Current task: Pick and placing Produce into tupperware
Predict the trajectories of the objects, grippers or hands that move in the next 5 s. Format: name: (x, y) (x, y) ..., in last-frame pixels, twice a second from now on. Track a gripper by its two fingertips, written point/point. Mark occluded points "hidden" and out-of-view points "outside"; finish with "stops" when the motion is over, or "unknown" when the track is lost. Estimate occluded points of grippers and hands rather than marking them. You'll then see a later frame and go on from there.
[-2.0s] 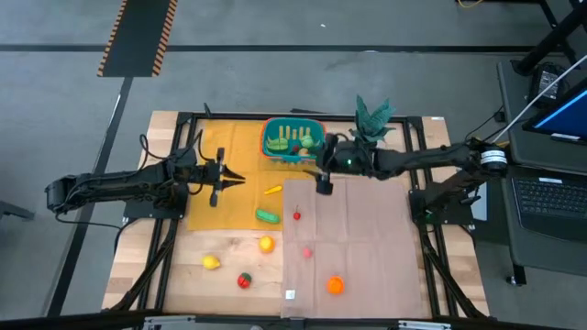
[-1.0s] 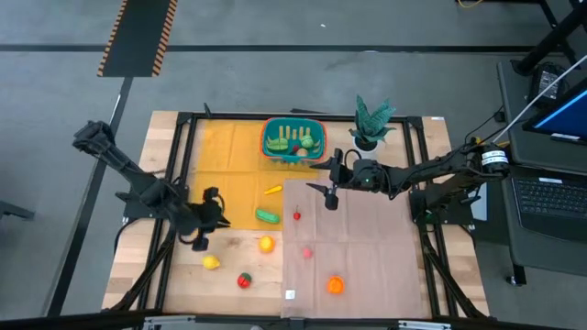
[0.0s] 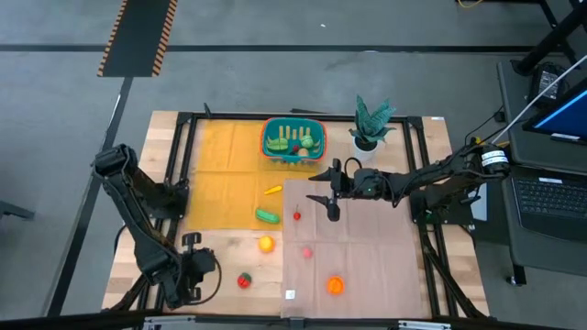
robot's left gripper: (208, 264)/(208, 270) (208, 255)/(209, 262) (208, 262)/(208, 267) (208, 263)/(208, 267) (208, 258)/(209, 272) (208, 258)/(209, 273) (208, 257)/(209, 273) (209, 257)/(209, 273) (210, 254)/(210, 275) stops

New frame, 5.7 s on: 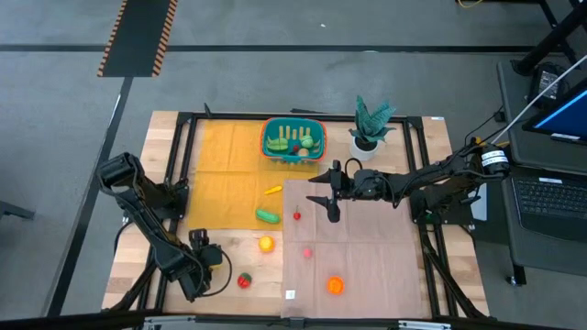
yellow toy lemon: (213, 262) (212, 261) (211, 261) (209, 258) (210, 246) (217, 237) (225, 228) (232, 208) (238, 190) (248, 179) (260, 160)
robot's left gripper: (211, 250)/(212, 268) (211, 256)/(212, 269) (212, 257)/(212, 270) (210, 251)/(210, 264) (208, 240)/(208, 252) (223, 230)/(224, 244) (230, 222)/(232, 236) (233, 202)/(238, 214) (238, 184)/(245, 194) (250, 176)/(257, 186) (265, 154)/(271, 164)

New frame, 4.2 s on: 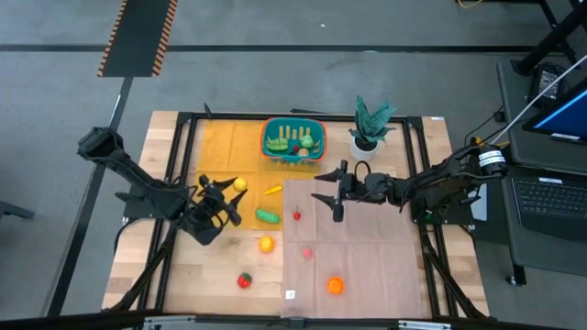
yellow toy lemon: (240, 184) (253, 172) (265, 153) (277, 136) (285, 127) (286, 125) (285, 128) (290, 131) (292, 136) (297, 140) (299, 140)
robot's left gripper: (239, 180)/(247, 189) (259, 169)/(266, 179) (268, 146)/(274, 156) (276, 132)/(281, 142) (287, 118)/(292, 127) (287, 121)/(290, 131) (284, 124)/(286, 134) (290, 130)/(292, 139) (290, 132)/(292, 144) (291, 124)/(294, 140) (276, 135)/(277, 152)
robot's right gripper: (311, 195)/(314, 179) (311, 195)/(314, 179) (312, 189)/(316, 173) (313, 173)/(318, 159) (313, 173)/(317, 159) (315, 182)/(316, 167) stops

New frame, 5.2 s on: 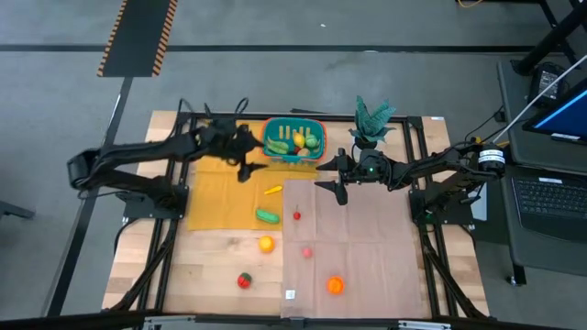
robot's left gripper: (267, 148)/(268, 166) (264, 177)/(261, 196) (264, 183)/(260, 202) (264, 190)/(261, 210) (268, 201)/(265, 219) (269, 207)/(265, 224) (268, 206)/(265, 222) (266, 208)/(264, 222) (264, 209)/(262, 223) (264, 212)/(263, 220) (266, 212)/(265, 219)

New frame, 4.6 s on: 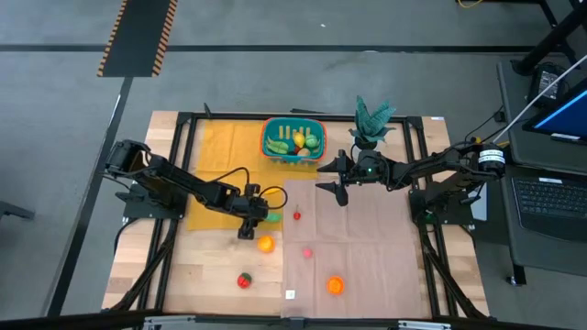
green toy cucumber: (270, 216) (271, 215) (270, 210) (271, 191) (274, 173) (275, 165) (274, 160) (273, 146) (281, 130) (287, 124) (286, 126)
robot's left gripper: (265, 212)/(263, 219) (266, 213)/(266, 219) (263, 207)/(262, 213) (259, 184)/(259, 190) (270, 175)/(269, 181) (271, 165)/(271, 171) (270, 163)/(271, 169) (268, 143)/(270, 149) (276, 132)/(278, 138) (282, 125)/(284, 130) (279, 128)/(280, 133)

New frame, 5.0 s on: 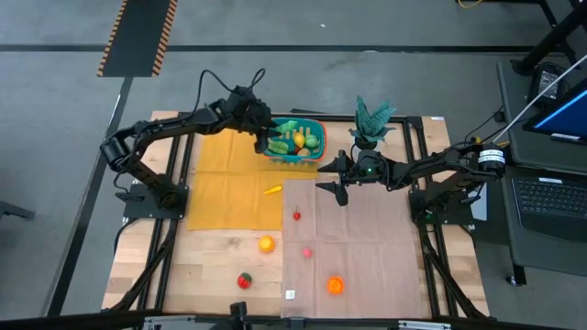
green toy cucumber: (286, 126) (289, 130) (292, 133) (292, 139) (289, 142) stops
robot's left gripper: (279, 128)/(280, 133) (279, 130)/(279, 136) (285, 135)/(286, 140) (286, 137)/(287, 143) (285, 133)/(286, 142) (284, 122)/(284, 131) (267, 160)/(267, 169) (261, 188)/(259, 197) (259, 200)/(256, 209) stops
robot's right gripper: (316, 185)/(317, 171) (316, 185)/(317, 171) (316, 185)/(317, 171) (317, 186)/(318, 173) (317, 186)/(318, 173) (317, 186)/(318, 173) (317, 186)/(318, 173) (317, 187)/(318, 173) (317, 187)/(318, 173) (318, 200)/(315, 185) (327, 227)/(325, 210)

